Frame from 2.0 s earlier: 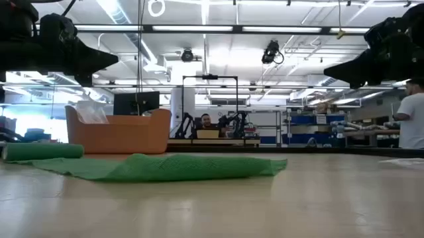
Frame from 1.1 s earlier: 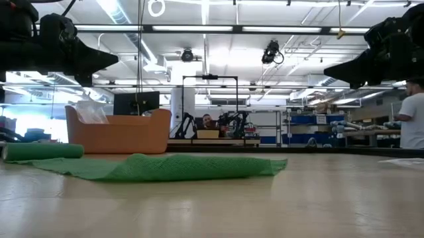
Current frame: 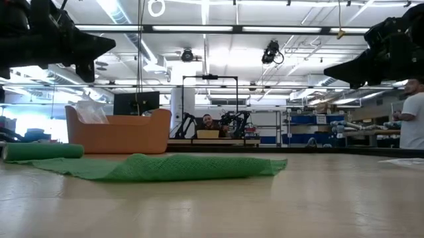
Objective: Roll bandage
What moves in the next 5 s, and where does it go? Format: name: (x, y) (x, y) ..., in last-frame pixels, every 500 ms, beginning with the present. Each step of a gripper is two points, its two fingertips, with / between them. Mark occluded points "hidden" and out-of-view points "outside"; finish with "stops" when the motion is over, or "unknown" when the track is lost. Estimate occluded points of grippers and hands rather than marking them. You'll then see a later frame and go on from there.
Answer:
green bandage: (156, 166) (156, 166) (156, 166) (156, 166) (156, 166) (156, 166) (156, 166) (158, 166) (171, 164) (213, 148) (265, 125)
robot's left gripper: (115, 44)/(114, 43) (123, 68)/(119, 63) (146, 66)/(141, 59) (209, 102)/(209, 95) (226, 154)/(227, 152) (233, 153)/(235, 152) (231, 158)/(231, 158) (233, 163)/(233, 162) (242, 158)/(242, 158) (280, 101)/(280, 101) outside
robot's right gripper: (324, 73)/(323, 74) (324, 73)/(323, 74) (324, 73)/(323, 73) (323, 71)/(323, 71) (323, 71)/(323, 71) (323, 71)/(323, 72) (323, 71)/(323, 72) (323, 72)/(323, 72) (323, 71)/(323, 71) (324, 56)/(324, 56) (331, 43)/(331, 44)

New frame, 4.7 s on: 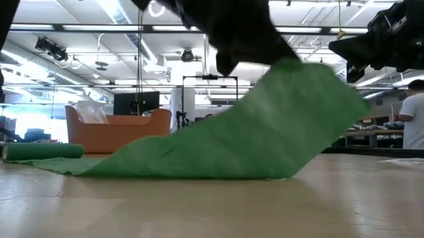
green bandage: (238, 138) (283, 117) (278, 140) (262, 174) (255, 187) stops
robot's left gripper: (300, 62)/(300, 62) outside outside (393, 28)/outside (325, 30)/outside (331, 39)/(341, 25) (312, 145)/(314, 144) (381, 154)/(383, 153) outside outside outside
robot's right gripper: (328, 46)/(328, 47) (332, 43)/(331, 44) (331, 48)/(331, 48) (331, 50)/(331, 51) (369, 28)/(369, 28) outside outside (341, 33)/(341, 33) (342, 26)/(342, 26) (345, 24)/(345, 24) (351, 22)/(351, 22)

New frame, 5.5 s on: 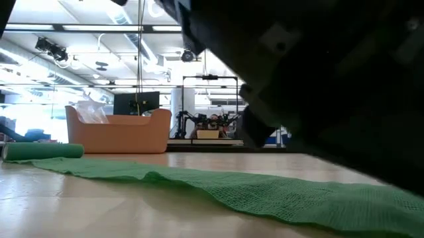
robot's left gripper: outside outside (377, 141)/(378, 141) outside outside (335, 94)/(336, 94) (349, 193)/(349, 193) (330, 198)/(330, 198) (329, 197)/(329, 197) stops
robot's right gripper: (390, 9)/(390, 9) outside outside outside outside (377, 123)/(367, 125) (361, 161)/(360, 160) outside outside (325, 136)/(324, 136) outside

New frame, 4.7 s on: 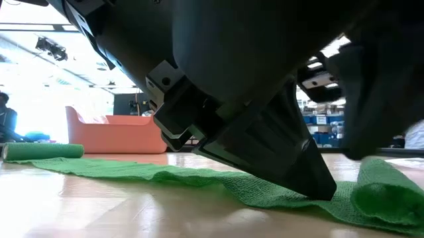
robot's left gripper: (330, 196)/(330, 196) (331, 194)/(331, 194) (332, 193)/(332, 193) (333, 192)/(333, 192) (336, 190)/(337, 190) stops
robot's right gripper: (354, 153)/(353, 153) outside (423, 134)/(420, 133) (328, 141)/(327, 141) (329, 135)/(329, 135) (363, 164)/(363, 164) outside outside (397, 135)/(369, 138) (374, 153)/(351, 164) (364, 157)/(360, 159)

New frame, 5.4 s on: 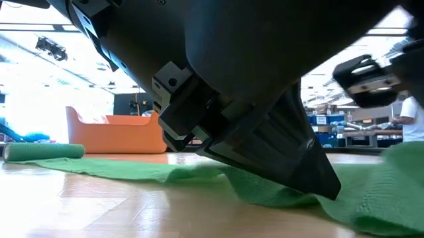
robot's left gripper: (337, 190)/(337, 190) (336, 190)/(336, 190) (336, 190)/(336, 190) (336, 189)/(337, 189) (336, 189)/(337, 189) (335, 190)/(335, 190) (332, 191)/(333, 191) (331, 192)/(332, 192) stops
robot's right gripper: outside outside outside outside/(412, 109) (415, 191)/(387, 188) outside outside/(384, 174) outside/(400, 183) outside/(377, 180) (422, 194)/(398, 191) outside

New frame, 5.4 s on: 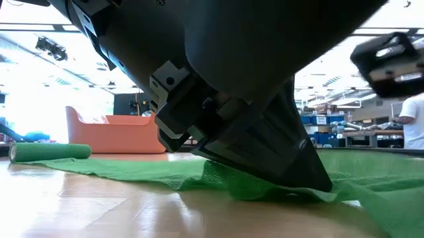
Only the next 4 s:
robot's left gripper: (323, 197)/(323, 197) (319, 198)/(319, 198) (328, 191)/(328, 191) outside outside outside outside outside outside

